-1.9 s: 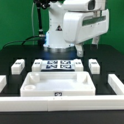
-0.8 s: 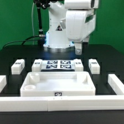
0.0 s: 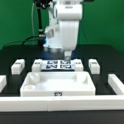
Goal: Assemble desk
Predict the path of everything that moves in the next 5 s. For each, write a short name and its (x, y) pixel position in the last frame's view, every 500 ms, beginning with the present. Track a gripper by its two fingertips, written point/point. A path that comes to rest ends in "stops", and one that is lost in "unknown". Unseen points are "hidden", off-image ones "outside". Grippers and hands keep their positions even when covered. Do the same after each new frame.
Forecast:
white square tabletop: (58, 85) (58, 85) (58, 85) (57, 85) (57, 85) (72, 87) (81, 87) (82, 87) stops
gripper: (68, 59)/(67, 54) (60, 79)/(60, 71) (60, 78)/(60, 74) (60, 76)/(60, 76) (60, 76)/(60, 76) (71, 79)/(71, 78) (80, 79)/(80, 78) (80, 81)/(79, 76) (81, 83)/(79, 75) (81, 82)/(79, 74) (86, 69)/(90, 63)

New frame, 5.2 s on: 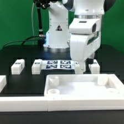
white table leg: (94, 66) (94, 66) (94, 66) (94, 66) (94, 66) (94, 66) (94, 66) (94, 66) (95, 66) (96, 66) (96, 63)
gripper: (84, 70)/(90, 64) (88, 67)/(104, 64) (92, 67)/(110, 65) (88, 65)/(106, 64) (88, 63)/(106, 62) (88, 66)/(105, 65) (91, 66)/(108, 66) (91, 67)/(107, 66) (92, 68)/(106, 68) (95, 68)/(102, 68) (95, 67)/(102, 67)

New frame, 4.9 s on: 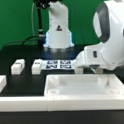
white table leg: (96, 66) (98, 48) (102, 49) (104, 42) (114, 41) (116, 47) (113, 56) (113, 64) (115, 66) (114, 69) (114, 73)
gripper: (95, 68)/(102, 68) (96, 49)/(105, 49) (99, 49)/(108, 48) (101, 32)/(111, 31) (106, 29)/(116, 28) (112, 28)/(123, 27) (106, 40)/(117, 39) (108, 49)/(118, 48) (109, 51)/(120, 49) (108, 52)/(118, 51) (109, 57)/(119, 56)

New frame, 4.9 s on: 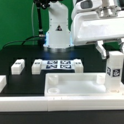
gripper: (109, 57)/(119, 56) (108, 57)/(118, 56) (102, 58)/(123, 55) (101, 58)/outside (103, 60)/outside (103, 62)/outside (106, 61)/(123, 59) (108, 61)/(120, 60) (108, 60)/(117, 61) (113, 60)/(118, 62) (110, 59)/outside

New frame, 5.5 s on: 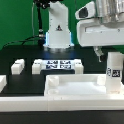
gripper: (105, 62)/outside (105, 66)/outside (110, 65)/(122, 65) (111, 65)/(120, 67) (114, 65)/(119, 68) (102, 66)/outside (100, 66)/outside (105, 64)/outside (108, 63)/(120, 63) (111, 62)/(119, 64) (113, 62)/(120, 64)

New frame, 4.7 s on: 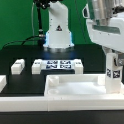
white square tabletop: (82, 87) (82, 87) (82, 87) (82, 87) (82, 87) (82, 87) (82, 86) (82, 83) (79, 82) (78, 86) (78, 86)
white table leg: (114, 74) (113, 75) (114, 75) (114, 75) (113, 75) (113, 75) (114, 75) (115, 76) (112, 75) (108, 74) (108, 74)
gripper: (112, 62)/(118, 64) (108, 62)/outside (105, 63)/outside (103, 66)/(123, 63) (107, 65)/(119, 64) (108, 64)/(118, 66) (112, 63)/(116, 67) (116, 64)/(116, 67) (116, 63)/(115, 67) (120, 49)/(121, 54) (121, 44)/(123, 48)

